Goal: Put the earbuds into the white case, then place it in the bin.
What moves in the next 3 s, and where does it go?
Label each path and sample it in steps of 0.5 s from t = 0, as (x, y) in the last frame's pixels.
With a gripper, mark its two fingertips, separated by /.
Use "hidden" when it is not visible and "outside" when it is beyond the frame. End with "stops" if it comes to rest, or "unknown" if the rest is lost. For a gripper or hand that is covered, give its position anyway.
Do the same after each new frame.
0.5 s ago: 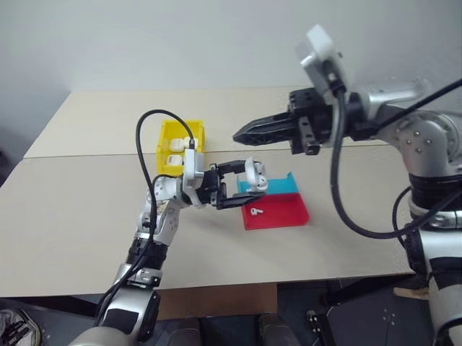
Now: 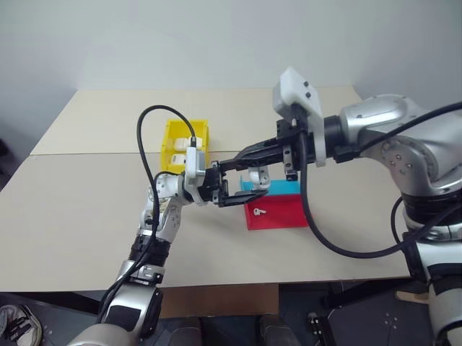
white earbud case: (258, 174) (255, 169) (230, 148) (192, 121) (193, 134) (194, 147) (194, 152)
left gripper: (260, 162)/(268, 192) (255, 156)/(263, 187) (225, 140)/(238, 160) (182, 122)/(199, 128) (181, 144)/(197, 162) (181, 166)/(194, 195) (173, 194)/(181, 231)
right gripper: (234, 157)/(235, 161) (246, 148)/(246, 151) (268, 135)/(269, 138) (286, 147)/(287, 149) (305, 170)/(305, 172) (323, 192)/(323, 194) (345, 210)/(345, 212)

